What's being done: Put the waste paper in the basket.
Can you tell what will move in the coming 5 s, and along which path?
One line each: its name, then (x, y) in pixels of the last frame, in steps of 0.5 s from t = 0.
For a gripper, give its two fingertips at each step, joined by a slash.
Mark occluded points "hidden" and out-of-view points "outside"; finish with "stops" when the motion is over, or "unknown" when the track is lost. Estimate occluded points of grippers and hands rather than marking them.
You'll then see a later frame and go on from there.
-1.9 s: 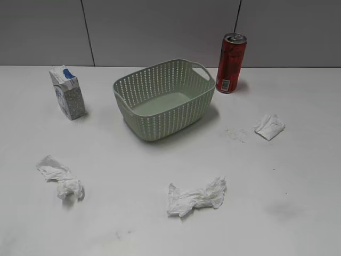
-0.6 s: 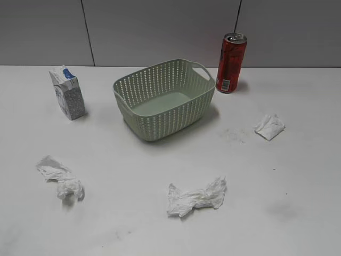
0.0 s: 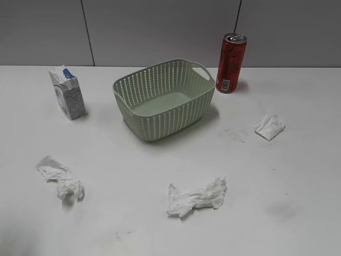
twisted white tissue wad: (61, 178) (61, 178) (61, 178) (61, 180) (59, 175) (101, 49) hidden (167, 97) (175, 107) stops
robot's left gripper: outside (46, 162)/(70, 180) (68, 181)/(90, 197) (73, 191)/(83, 197) (74, 183)/(74, 183) (118, 38)/(118, 38) (164, 12)/(164, 12) (154, 57)/(180, 67) (106, 47)/(134, 55) outside outside

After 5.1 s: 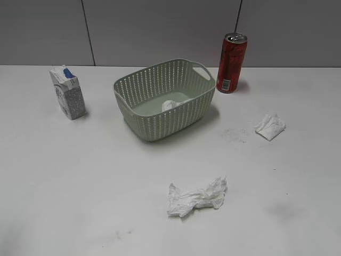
small folded white tissue: (270, 127) (270, 127) (270, 127) (269, 128) (263, 119) (224, 57) (181, 50) (170, 81) (177, 103) (178, 106) (178, 106)
robot's right gripper: outside (320, 115)/outside (278, 118)/(305, 115) (263, 127)/(287, 120) (265, 122)/(267, 121) (225, 48)/(225, 48) (166, 34)/(166, 34) (156, 81)/(177, 68) (171, 69)/(199, 55) (250, 110)/(276, 99) (336, 122)/outside

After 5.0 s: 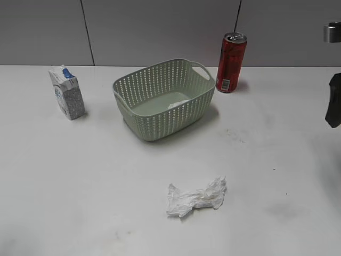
large crumpled white tissue: (197, 198) (197, 198) (197, 198) (196, 198) (195, 199) (192, 174) (184, 116) (176, 59) (166, 89) (162, 103) (162, 104)
robot's left gripper: outside (45, 134)/(70, 154) (156, 154)/(175, 182) (193, 179)/(212, 211) (196, 196)/(212, 226) (196, 210)/(201, 220) (223, 138)/(223, 138) (179, 66)/(179, 66) (165, 70)/(177, 85) (131, 78)/(151, 96) (65, 43)/(93, 53)
robot's right gripper: (336, 122)/outside outside outside outside outside stops

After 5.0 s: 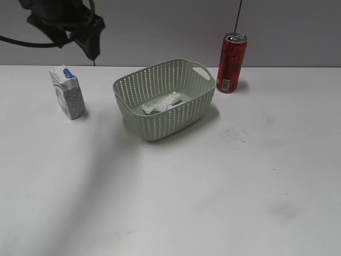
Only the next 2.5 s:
robot's left gripper: (65, 43)/(93, 53) outside outside outside outside outside

